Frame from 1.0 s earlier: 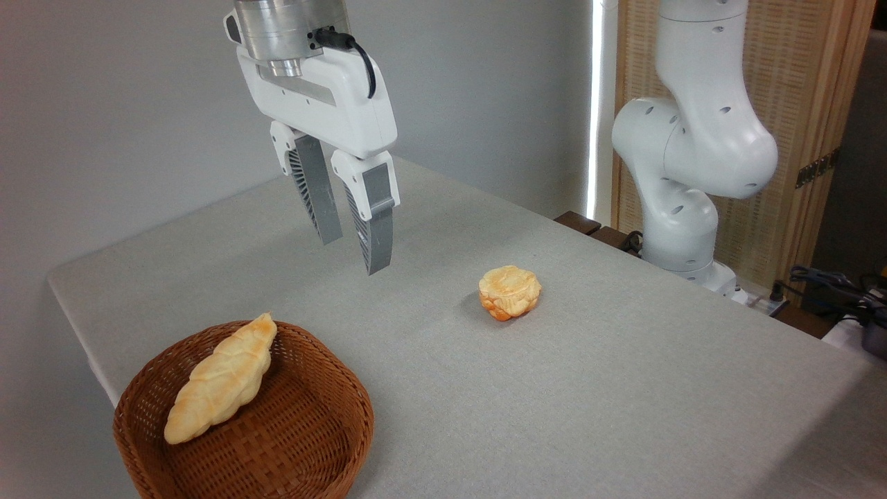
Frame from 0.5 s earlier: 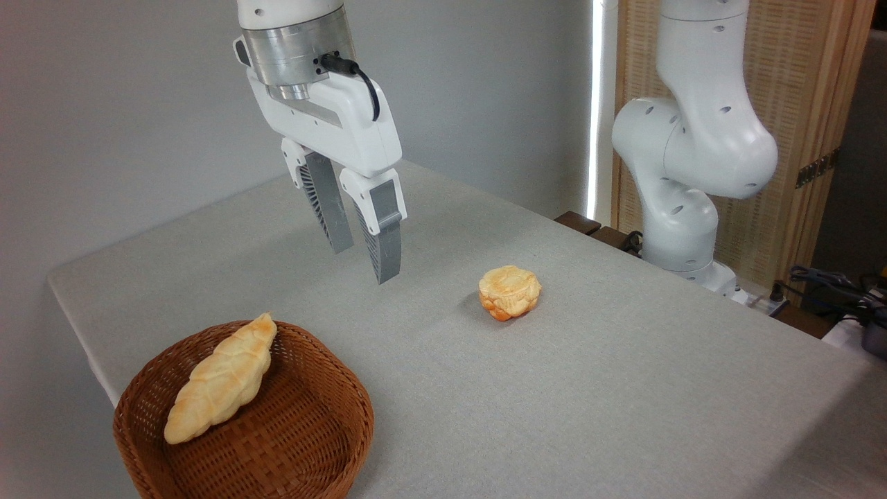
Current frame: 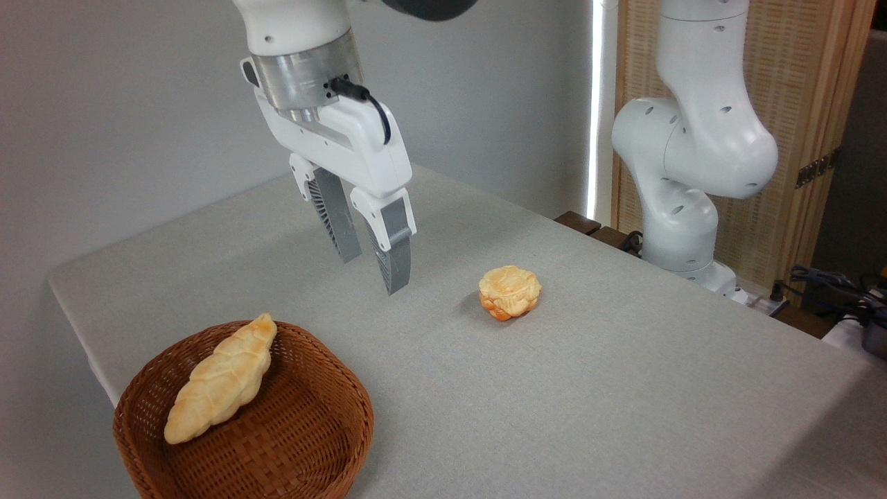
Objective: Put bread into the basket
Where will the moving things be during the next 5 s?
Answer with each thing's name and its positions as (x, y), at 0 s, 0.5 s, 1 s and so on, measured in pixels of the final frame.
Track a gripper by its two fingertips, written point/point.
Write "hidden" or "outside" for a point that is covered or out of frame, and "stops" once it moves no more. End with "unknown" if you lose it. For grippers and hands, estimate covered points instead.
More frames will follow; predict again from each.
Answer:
round bread roll: (509, 292) (509, 292) (511, 294) (515, 296) (514, 296) (513, 294) (473, 271) (404, 271) (325, 319) (265, 391) (222, 449)
robot gripper: (352, 259)/(398, 290) (403, 262)/(446, 292) (476, 261)/(513, 290) (493, 276)/(525, 306) (494, 281)/(524, 308) (499, 287)/(517, 302) (460, 264)/(478, 279) (391, 264)/(409, 280) (313, 310)/(330, 330) (263, 338)/(285, 371) (240, 338)/(272, 380)

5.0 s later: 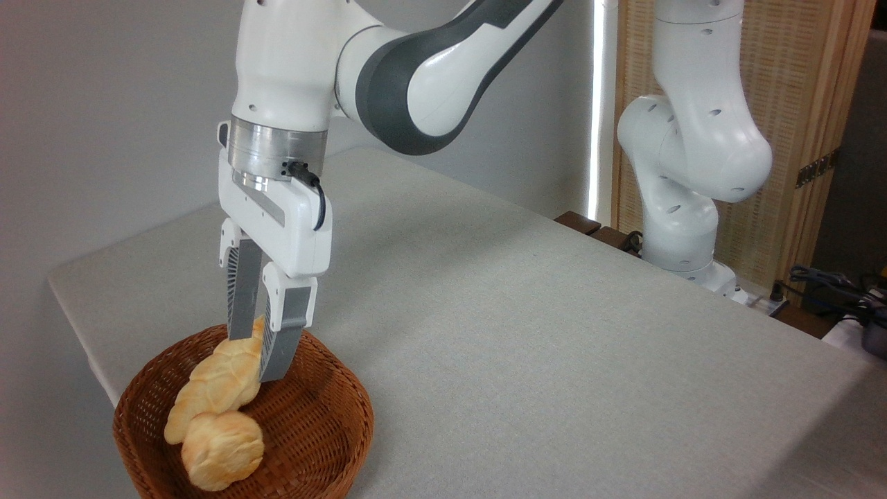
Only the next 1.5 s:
robot gripper: (240, 338)/(272, 380) (280, 286)/(324, 320) (328, 241)/(377, 273) (331, 238)/(379, 267)

